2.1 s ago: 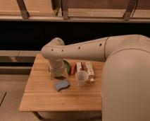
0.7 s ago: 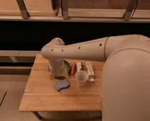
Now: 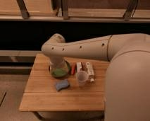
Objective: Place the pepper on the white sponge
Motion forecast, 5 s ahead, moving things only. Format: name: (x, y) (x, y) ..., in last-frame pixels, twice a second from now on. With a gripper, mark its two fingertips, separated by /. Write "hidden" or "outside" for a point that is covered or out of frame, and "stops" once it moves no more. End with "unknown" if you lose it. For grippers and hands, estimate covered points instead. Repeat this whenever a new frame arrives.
green bowl: (60, 68) (60, 68) (60, 68) (60, 68) (60, 68) (60, 68) (60, 68) (60, 68) (60, 68) (58, 69) (53, 69)
robot's right gripper: (52, 73)/(66, 71) (59, 57)/(73, 54) (65, 58)/(78, 57) (71, 60)/(84, 61) (72, 67)/(83, 67) (72, 69)/(83, 68) (74, 69)/(85, 68) (78, 68)/(89, 66) (74, 69)/(85, 66) (71, 67)/(81, 63) (65, 69)/(74, 65)

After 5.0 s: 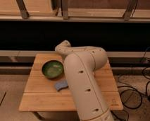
red pepper: hidden hidden hidden hidden hidden (71, 74) (72, 71) (67, 69) (64, 72) (60, 74) (56, 76)
robot's right gripper: (65, 69)/(74, 65) (63, 71)/(74, 67) (66, 72)/(76, 69) (64, 68)/(74, 66) (69, 71)/(72, 71) (73, 70)/(73, 70) (73, 65)/(74, 64) (67, 64)/(67, 64) (61, 69)/(62, 69) (60, 69)/(61, 69) (53, 71)/(54, 71)

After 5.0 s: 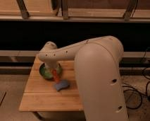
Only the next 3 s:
red pepper: (56, 76) (57, 79) (58, 81) (59, 81) (60, 83) stops
robot's right gripper: (53, 71)/(54, 71) (56, 76)/(57, 75) (57, 77)/(57, 77) (58, 77)/(59, 77) (59, 78)/(60, 78) (58, 79)/(61, 78) (55, 81)/(64, 76)

